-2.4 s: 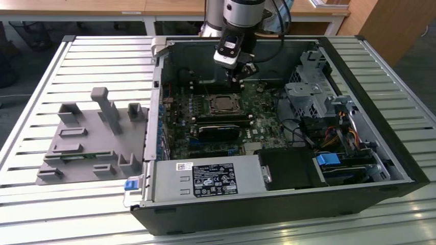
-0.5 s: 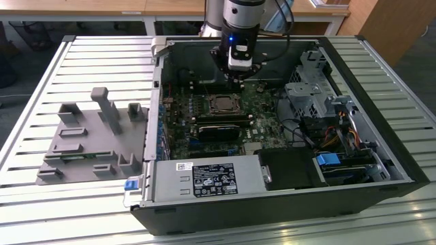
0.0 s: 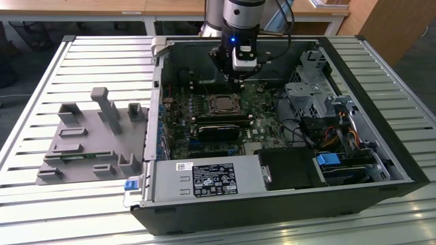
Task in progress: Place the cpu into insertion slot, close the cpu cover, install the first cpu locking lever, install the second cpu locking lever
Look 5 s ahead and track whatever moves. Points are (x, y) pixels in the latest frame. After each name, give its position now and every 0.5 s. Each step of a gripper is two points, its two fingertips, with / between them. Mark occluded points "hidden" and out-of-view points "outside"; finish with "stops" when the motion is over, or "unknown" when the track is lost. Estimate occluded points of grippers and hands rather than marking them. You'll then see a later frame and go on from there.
gripper: (234, 100)/(233, 100) (233, 100)/(233, 100) (233, 100)/(233, 100) (233, 100)/(233, 100) (233, 100)/(233, 100) (233, 100)/(233, 100) (231, 101)/(230, 101) (227, 101)/(226, 101) (224, 102)/(223, 102) (217, 102)/(217, 102) (212, 103)/(212, 103)

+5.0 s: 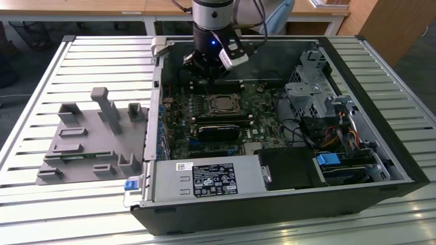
metal cpu locking lever: (206, 89) (206, 89) (206, 89) (206, 89) (206, 89) (206, 89) (208, 89) (212, 89) (215, 89) stops
gripper: (212, 103)/(212, 103) (209, 103)/(209, 103) (206, 103)/(205, 103) (201, 103)/(201, 103) (199, 101)/(199, 101) (198, 98)/(198, 98) (199, 96)/(198, 96) (205, 95)/(205, 96) (213, 95)/(213, 95) stops

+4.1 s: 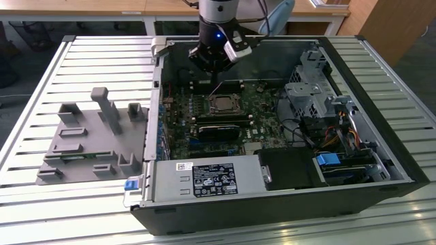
gripper: (215, 95)/(215, 95) (217, 95)/(217, 95) (217, 94)/(216, 94) (218, 95)/(218, 95) (221, 95)/(220, 95) (222, 96)/(222, 96) (224, 96)/(223, 96) stops

